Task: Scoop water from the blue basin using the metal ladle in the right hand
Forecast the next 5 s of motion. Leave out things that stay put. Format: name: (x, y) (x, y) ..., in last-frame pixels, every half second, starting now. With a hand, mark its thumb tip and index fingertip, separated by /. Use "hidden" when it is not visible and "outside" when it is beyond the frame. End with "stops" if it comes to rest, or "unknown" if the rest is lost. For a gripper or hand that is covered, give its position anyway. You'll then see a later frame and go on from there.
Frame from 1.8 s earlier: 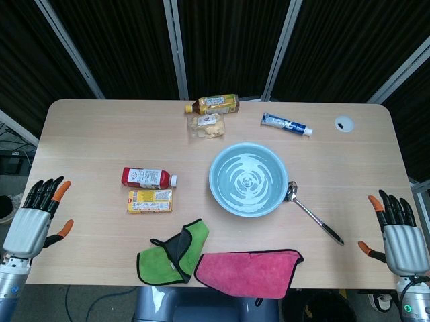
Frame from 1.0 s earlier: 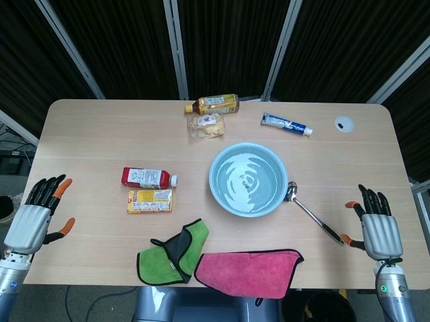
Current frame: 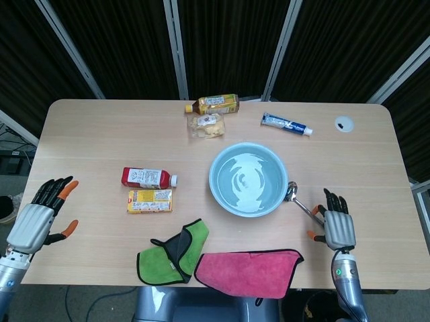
metal ladle: (313, 214) (313, 214) (313, 214) (313, 214) (313, 214) (311, 216) (313, 217) (318, 218) (325, 221) (329, 221) (344, 217)
right robot hand: (308, 233)/(313, 213) (302, 229)/(306, 211) (305, 222)/(309, 205) (304, 225)/(309, 209) (305, 225)/(310, 211) (307, 222)/(309, 213) (309, 222)/(311, 216) (316, 223)/(318, 217) (322, 226)/(324, 221) (327, 226)/(328, 221) (342, 222)/(344, 216)

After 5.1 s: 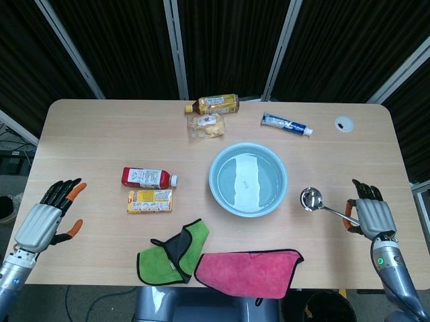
metal ladle: (348, 216) (349, 211) (334, 212) (316, 209) (299, 205) (287, 196) (282, 189) (278, 187) (273, 191) (270, 190) (270, 187)
left robot hand: (81, 221)/(85, 184) (83, 220)/(88, 184) (83, 221)/(88, 184) (78, 218)/(81, 182) (75, 217)/(77, 180) (73, 215)/(75, 178) (74, 214)/(76, 177) (74, 213)/(76, 176) (72, 213)/(74, 175) stops
right robot hand: (345, 221)/(347, 215) (347, 216)/(348, 210) (333, 217)/(333, 211) (315, 213)/(315, 207) (299, 211)/(299, 205) (287, 201)/(288, 195) (282, 193)/(282, 187) (278, 192)/(279, 186) (275, 196)/(274, 191) (271, 195)/(271, 190) (271, 193)/(271, 187)

